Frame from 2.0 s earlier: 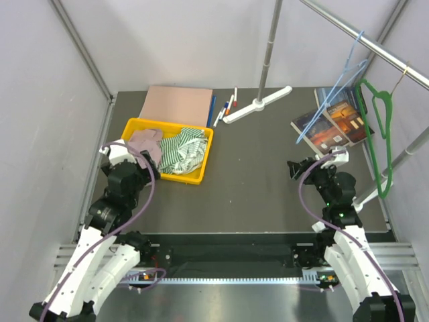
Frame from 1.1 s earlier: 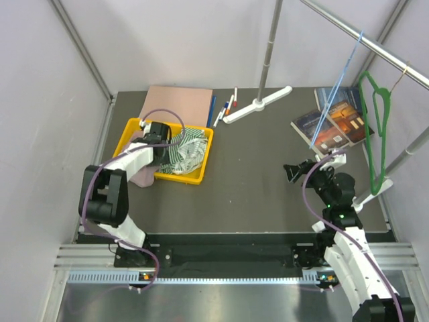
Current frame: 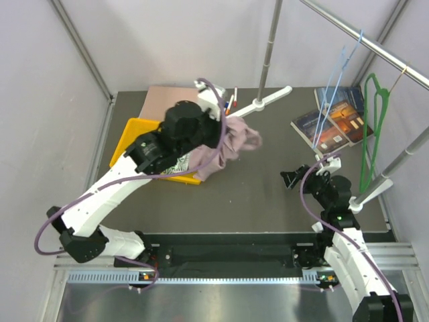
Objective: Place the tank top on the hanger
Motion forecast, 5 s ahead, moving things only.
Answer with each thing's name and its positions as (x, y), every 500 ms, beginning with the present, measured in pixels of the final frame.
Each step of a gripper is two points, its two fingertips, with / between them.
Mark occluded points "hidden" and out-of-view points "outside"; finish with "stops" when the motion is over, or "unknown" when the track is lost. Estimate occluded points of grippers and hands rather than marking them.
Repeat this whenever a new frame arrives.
pink tank top: (225, 146) (235, 180) (237, 178) (237, 178) (240, 173) (248, 157) (257, 141) (260, 159) (261, 180) (256, 184) (256, 184)
light blue wire hanger: (332, 95) (335, 95) (333, 93) (333, 94) (331, 93) (330, 92) (329, 91) (331, 89) (334, 84) (339, 81) (339, 82)
robot's left gripper: (226, 128)/(226, 128) (211, 160)/(232, 169) (197, 189)/(218, 191) (204, 193)/(221, 193) (213, 186)/(213, 186) (213, 131)/(213, 131) (232, 99)/(232, 99) (193, 162)/(215, 171) (220, 197)/(239, 205) (254, 211)/(267, 214) (275, 214)/(284, 215)
robot's right gripper: (282, 172)/(299, 173) (281, 177)/(298, 178) (267, 190)/(283, 189) (263, 187)/(275, 188) (263, 184)/(263, 184) (288, 151)/(288, 151) (309, 135)/(309, 135) (300, 148)/(300, 148) (279, 180)/(294, 181) (286, 181)/(302, 184) (288, 182)/(304, 185)

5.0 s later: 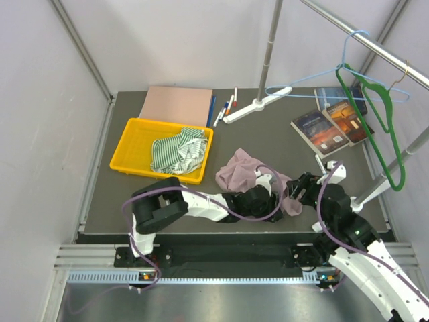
light blue wire hanger: (339, 82) (338, 81) (337, 82) (337, 82) (337, 82) (336, 82) (336, 82) (333, 79) (318, 66) (291, 62) (267, 94)
robot's left gripper: (275, 214)/(284, 216) (275, 215)/(287, 219) (272, 211)/(281, 214) (273, 205)/(273, 205) (231, 194)/(231, 194) (216, 197)/(216, 197) (217, 198)/(217, 198) (216, 196)/(216, 196) (216, 197)/(216, 197) (216, 197)/(216, 197) (215, 190)/(215, 190)
robot's right gripper: (288, 182)/(305, 185) (289, 181)/(306, 184) (289, 181)/(306, 184) (290, 181)/(307, 184) (282, 179)/(298, 181) (286, 141)/(302, 143) (292, 98)/(312, 104) (304, 94)/(311, 96) (297, 89)/(298, 89) (285, 86)/(285, 86) (261, 124)/(262, 124)

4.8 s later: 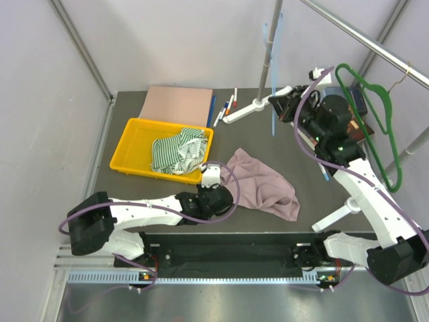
pink tank top: (259, 185) (258, 186) (256, 187) (256, 187) (257, 186) (253, 184) (251, 183) stops
light blue wire hanger: (273, 68) (258, 124) (256, 163) (260, 173) (261, 173) (259, 180) (258, 182) (258, 183) (257, 184) (254, 184) (251, 178)
robot's left gripper: (215, 195)/(215, 195) (218, 190)/(219, 191) (211, 201)/(227, 204) (219, 203)/(232, 205) (224, 178)/(224, 178) (219, 159)/(219, 159) (215, 159)/(215, 159) (213, 153)/(213, 153) (214, 154)/(214, 154) (217, 154)/(217, 154) (213, 158)/(218, 158)
robot's right gripper: (270, 98)/(270, 98) (260, 151)/(260, 151) (265, 178)/(265, 178) (269, 184)/(269, 184) (273, 183)/(273, 183) (278, 191)/(278, 191) (275, 196)/(276, 196) (276, 197)/(276, 197) (275, 196)/(275, 196) (271, 197)/(271, 197) (263, 187)/(263, 187)

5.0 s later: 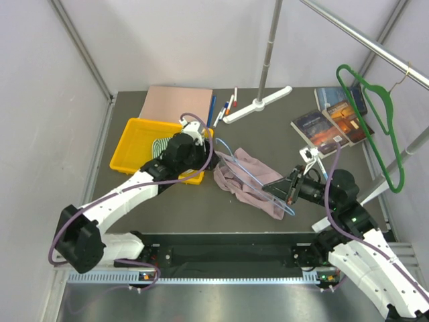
light blue wire hanger: (251, 177) (246, 175) (244, 175) (242, 174) (239, 176) (237, 178) (231, 183) (228, 185) (226, 187) (223, 189) (213, 180)
robot's left gripper: (207, 158)/(219, 159) (195, 150)/(212, 155) (211, 147)/(226, 155) (222, 147)/(235, 155) (229, 152)/(230, 153) (227, 156)/(227, 156) (221, 159)/(221, 159) (218, 162)/(219, 162) (218, 165)/(219, 165) (215, 166)/(216, 167) (201, 159)/(202, 159)
robot's right gripper: (262, 186)/(262, 186) (259, 183)/(259, 183) (254, 180)/(254, 180) (252, 180)/(252, 180) (251, 182)/(251, 182) (250, 186)/(257, 182) (261, 180)/(274, 181) (252, 202)/(263, 203) (243, 203)/(254, 203) (247, 200)/(247, 200) (264, 201)/(264, 201)

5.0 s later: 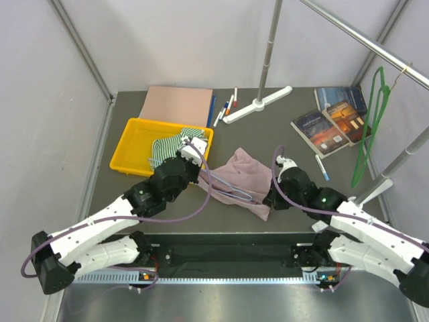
pink tank top: (241, 182) (241, 181) (239, 182) (237, 181) (237, 182) (237, 182) (235, 181) (237, 180) (242, 167) (253, 159) (267, 144)
light blue wire hanger: (212, 179) (216, 176) (218, 175) (217, 173) (222, 173) (226, 179) (226, 181) (237, 172) (259, 145) (277, 127) (293, 92)
robot's left gripper: (201, 158)/(201, 158) (202, 154)/(203, 154) (208, 155)/(209, 155) (207, 156)/(207, 156) (207, 151)/(208, 151) (214, 155)/(214, 155) (217, 156)/(217, 156) (211, 145)/(231, 162) (201, 140)/(224, 152) (196, 140)/(220, 151) (194, 141)/(218, 152)
robot's right gripper: (264, 201)/(265, 201) (264, 199)/(264, 199) (246, 193)/(247, 193) (239, 180)/(239, 180) (223, 189)/(241, 180) (237, 184)/(255, 172) (241, 194)/(242, 192) (246, 187)/(246, 187) (265, 165)/(265, 165) (279, 148)/(279, 148) (287, 109)/(287, 109)

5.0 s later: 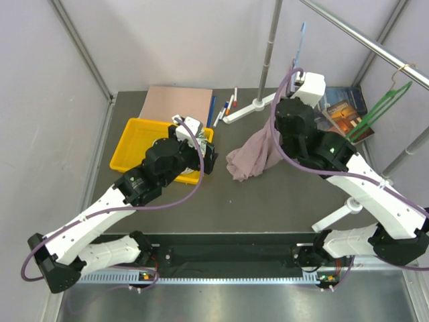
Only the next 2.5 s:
pink tank top: (268, 142) (283, 121) (284, 127) (286, 127) (288, 121) (288, 121)
light blue wire hanger: (294, 89) (314, 66) (309, 69) (308, 72) stops
robot's left gripper: (194, 141)/(218, 153) (193, 141)/(217, 152) (194, 142)/(217, 154) (193, 142)/(216, 153) (183, 140)/(208, 150) (167, 140)/(194, 146)
robot's right gripper: (287, 106)/(288, 107) (303, 83)/(304, 83) (296, 86)/(297, 86) (282, 84)/(305, 91) (278, 98)/(308, 98) (249, 154)/(268, 137)

